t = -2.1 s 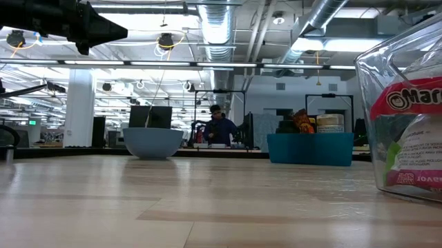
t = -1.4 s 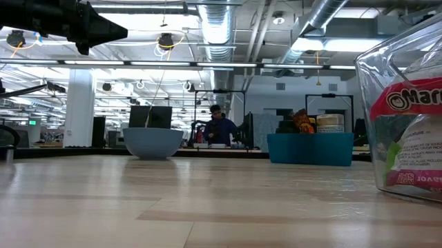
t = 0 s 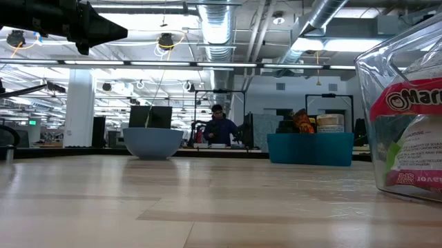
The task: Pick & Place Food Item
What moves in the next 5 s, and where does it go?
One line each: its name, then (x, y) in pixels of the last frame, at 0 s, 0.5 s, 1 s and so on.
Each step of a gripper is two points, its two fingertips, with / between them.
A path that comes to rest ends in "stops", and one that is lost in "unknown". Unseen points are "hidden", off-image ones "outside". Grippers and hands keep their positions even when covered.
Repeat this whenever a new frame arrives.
robot's right gripper: outside outside outside outside outside outside outside outside outside (155, 25)/(155, 25) (152, 43)/(152, 43)

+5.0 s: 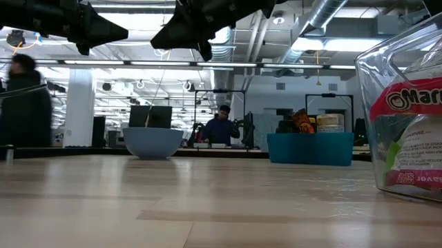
robot's left gripper: (129, 36)/(129, 34) (129, 36)/(129, 34) (129, 36)/(129, 34) (129, 36)/(129, 34) (129, 35)/(129, 33) (129, 35)/(129, 33) (129, 35)/(129, 33) (128, 34)/(128, 33) (126, 24)/(127, 23) (125, 9)/(125, 7) outside
robot's right gripper: (152, 43)/(152, 43) (167, 61)/(167, 61) (192, 90)/(192, 90) (205, 92)/(205, 92) (231, 38)/(231, 38) (276, 9)/(276, 9) (301, 18)/(301, 18) (323, 20)/(323, 20) (339, 19)/(339, 19) (351, 18)/(351, 18) (344, 34)/(344, 34)

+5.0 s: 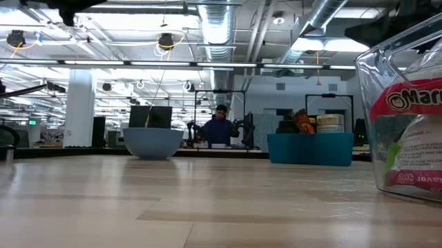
robot's left gripper: outside outside outside (113, 20)/(112, 18) (118, 37)/(117, 35) (117, 46)/(116, 44) (119, 54)/(118, 53) (121, 61)/(119, 60) stops
robot's right gripper: (344, 34)/(344, 34) (343, 35)/(343, 35) (343, 35)/(343, 35) (339, 44)/(339, 44) (337, 58)/(337, 58) (335, 80)/(335, 80) stops

